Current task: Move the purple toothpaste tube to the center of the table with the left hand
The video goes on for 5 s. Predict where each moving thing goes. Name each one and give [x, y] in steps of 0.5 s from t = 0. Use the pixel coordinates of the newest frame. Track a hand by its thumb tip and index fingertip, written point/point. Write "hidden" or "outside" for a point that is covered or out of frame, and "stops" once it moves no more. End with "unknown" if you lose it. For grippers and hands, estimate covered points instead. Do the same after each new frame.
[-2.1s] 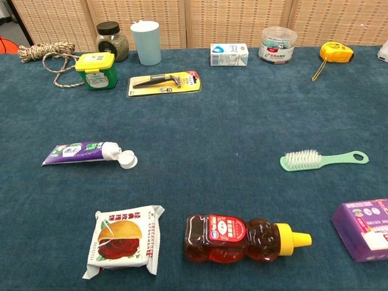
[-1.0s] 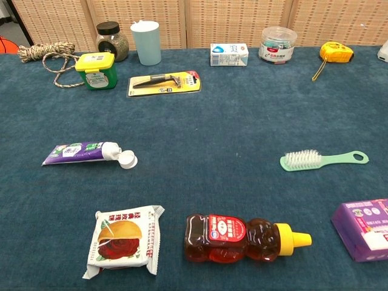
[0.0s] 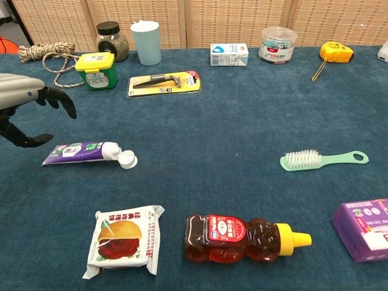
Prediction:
purple toothpaste tube: [90, 153] [90, 153] [92, 152] [92, 150] [90, 148] [90, 155] [88, 135] [103, 105] [135, 93] [172, 98] [199, 98]
left robot hand: [52, 136]/[75, 118] [80, 150]/[99, 133] [97, 157]/[114, 140] [99, 157]/[115, 141] [101, 151]/[116, 139] [102, 156]/[118, 145] [100, 136]/[118, 124] [115, 106]/[135, 94] [147, 92]/[169, 78] [184, 97]/[205, 84] [213, 95]/[230, 81]

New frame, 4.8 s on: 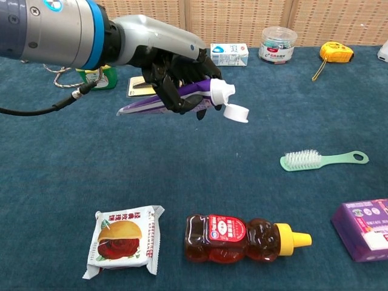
purple toothpaste tube: [188, 99] [211, 97] [237, 107] [250, 106] [253, 110] [257, 112] [259, 106] [263, 108] [261, 112] [258, 114] [237, 107]
left robot hand: [201, 98]/[221, 84] [226, 92]/[242, 77] [252, 103]/[264, 86] [265, 101]/[276, 84] [269, 107]/[279, 89] [273, 109]/[283, 92] [275, 101]/[285, 84] [278, 103]/[288, 86] [277, 110]/[288, 93] [274, 113]/[286, 97] [253, 106]/[267, 89]
right robot hand: outside [361, 135]/[350, 47] [336, 127]/[328, 40] [327, 128]/[321, 44] [324, 124]/[319, 40] [323, 121]/[319, 38] [326, 123]/[322, 41] [324, 124]/[319, 40] [324, 118]/[320, 36] [322, 116]/[320, 35] [334, 111]/[332, 31]

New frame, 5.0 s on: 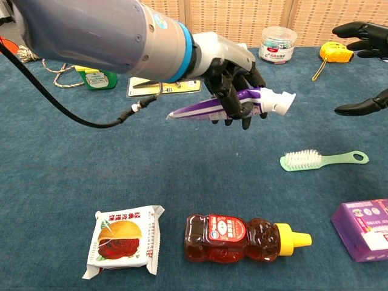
purple toothpaste tube: [235, 106] [207, 90] [198, 92] [196, 85] [201, 85] [216, 80] [234, 77] [253, 79] [240, 74] [239, 72] [238, 72]
left robot hand: [252, 105]/[265, 89] [224, 89]/[239, 72] [216, 90]/[231, 75] [214, 83]/[229, 67] [218, 83]/[232, 66] [233, 79]/[246, 61] [252, 74]/[264, 56] [271, 78]/[282, 60] [258, 71]/[269, 53] [257, 69]/[267, 51] [256, 69]/[266, 50]
right robot hand: [335, 110]/[333, 31] [344, 108]/[343, 33] [348, 100]/[346, 33] [355, 82]/[351, 31] [380, 55]/[365, 23] [387, 30]/[371, 14] [387, 12]/[370, 8] [387, 0]/[352, 10] [387, 0]/[321, 12] [372, 0]/[302, 16] [370, 0]/[306, 16]

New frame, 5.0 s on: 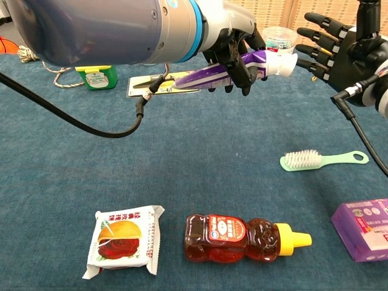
purple toothpaste tube: [238, 72] [246, 73] [253, 78] [261, 81] [265, 81] [267, 83] [266, 84] [264, 84] [262, 80] [229, 75] [194, 89]
left robot hand: [256, 69]/[266, 50] [266, 71]/[275, 52] [274, 76]/[281, 57] [282, 79]/[288, 60] [287, 82]/[293, 62] [290, 84]/[297, 64] [291, 85]/[298, 64] [291, 84]/[299, 64] [289, 79]/[297, 59] [257, 74]/[267, 55] [221, 90]/[235, 74]
right robot hand: [370, 0]/[306, 16] [370, 0]/[304, 16] [365, 0]/[299, 19] [358, 0]/[293, 21] [352, 0]/[288, 22] [348, 0]/[284, 23] [345, 0]/[281, 23] [342, 0]/[279, 23] [345, 0]/[281, 21] [361, 0]/[294, 16] [380, 0]/[314, 12]

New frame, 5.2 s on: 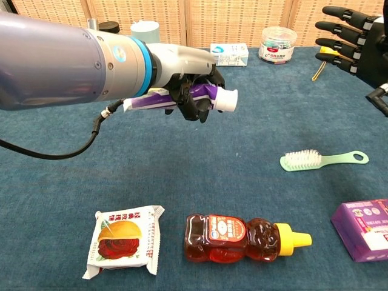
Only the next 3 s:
purple toothpaste tube: [182, 99] [194, 141] [197, 149] stops
left robot hand: [208, 102]/[224, 87] [200, 121]/[223, 98] [170, 95]/[196, 66] [75, 60]/[105, 31] outside outside outside
right robot hand: [387, 0]/[323, 10] [387, 0]/[346, 5] [387, 9]/[363, 1] [376, 53]/[375, 4] outside outside outside

